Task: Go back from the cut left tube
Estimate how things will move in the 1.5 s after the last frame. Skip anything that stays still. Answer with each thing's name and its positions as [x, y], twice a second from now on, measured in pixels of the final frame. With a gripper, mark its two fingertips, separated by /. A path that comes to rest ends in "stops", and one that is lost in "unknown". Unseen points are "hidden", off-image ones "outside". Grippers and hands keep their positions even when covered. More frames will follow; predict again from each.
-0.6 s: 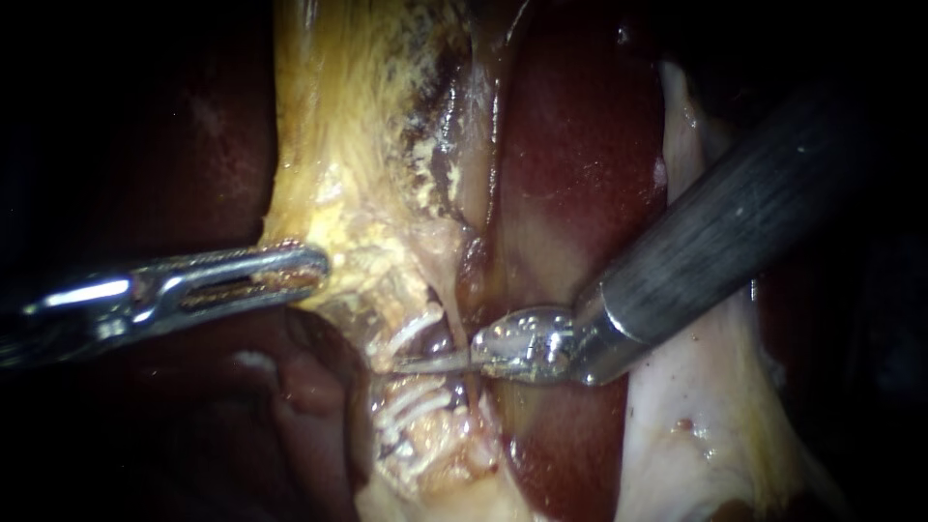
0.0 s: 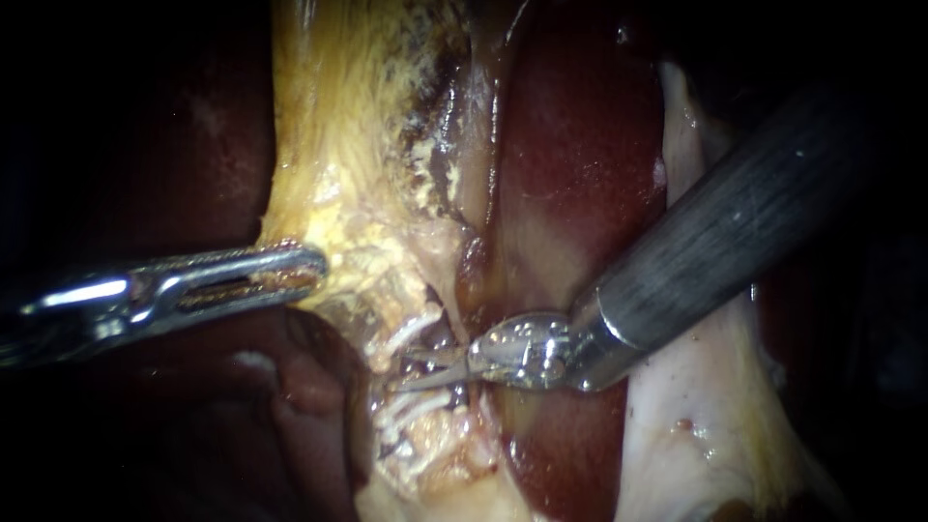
right gripper: [403, 354]/[390, 389] [403, 347]/[391, 407] [421, 358]/[425, 426] [464, 362]/[478, 435]

